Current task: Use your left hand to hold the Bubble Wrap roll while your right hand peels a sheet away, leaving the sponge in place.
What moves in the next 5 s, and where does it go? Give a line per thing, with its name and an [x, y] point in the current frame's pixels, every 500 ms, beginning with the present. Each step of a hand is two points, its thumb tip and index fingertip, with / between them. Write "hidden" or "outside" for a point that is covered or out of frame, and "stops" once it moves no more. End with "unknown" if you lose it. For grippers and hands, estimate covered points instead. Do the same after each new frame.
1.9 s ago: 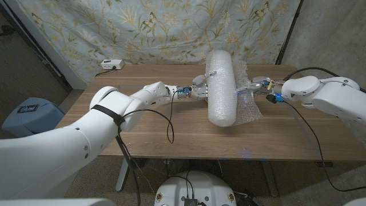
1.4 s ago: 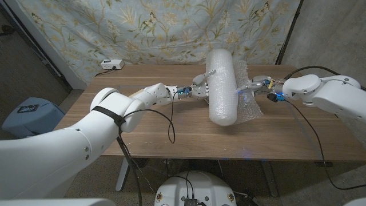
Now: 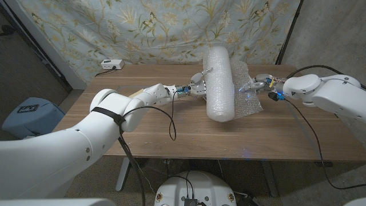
left robot hand: [212, 68]/[228, 84] [211, 67]/[228, 83] [210, 66]/[228, 82] [209, 67]/[227, 82] [207, 67]/[226, 82] [204, 68]/[224, 82] [201, 68]/[222, 81] [199, 68]/[220, 82] stops
right robot hand: [239, 90]/[242, 94] [240, 90]/[245, 94] [241, 90]/[247, 94] [242, 91]/[250, 95] [242, 92]/[252, 96] [242, 92]/[252, 97] [242, 93]/[252, 98] [242, 93]/[252, 98] [242, 92]/[253, 98] [243, 92]/[254, 97] [246, 92]/[257, 97]

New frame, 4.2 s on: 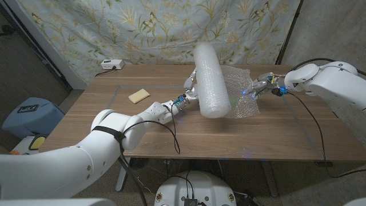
bubble wrap roll: [217, 82] [217, 83] [217, 83] [216, 84] [214, 84] [212, 85] [210, 85] [207, 85] [204, 84] stops
left robot hand: [196, 68]/[217, 82] [196, 68]/[218, 83] [197, 69]/[218, 83] [195, 71]/[217, 85] [193, 73]/[214, 86] [191, 75]/[212, 88] [189, 75]/[210, 88] [187, 76]/[208, 88] [185, 77]/[205, 88] [183, 78]/[204, 89] [182, 79]/[203, 90]

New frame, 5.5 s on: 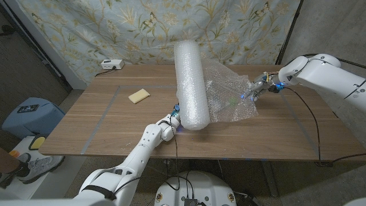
bubble wrap roll: [200, 86] [200, 87] [200, 88] [200, 89] [200, 90] [201, 91] [201, 92] [201, 93] [202, 94] [204, 95] [208, 98]
left robot hand: [181, 81]/[201, 90] [182, 82]/[202, 91] [182, 83]/[202, 92] [180, 83]/[202, 93] [179, 83]/[201, 94] [178, 84]/[200, 94] stops
right robot hand: [240, 97]/[251, 100] [241, 97]/[252, 100] [242, 98]/[253, 100] [242, 98]/[253, 100] [242, 98]/[253, 100] [242, 98]/[254, 100] [242, 98]/[253, 99] [242, 97]/[254, 98] [245, 97]/[256, 99] [248, 97]/[259, 99] [250, 98]/[261, 99]

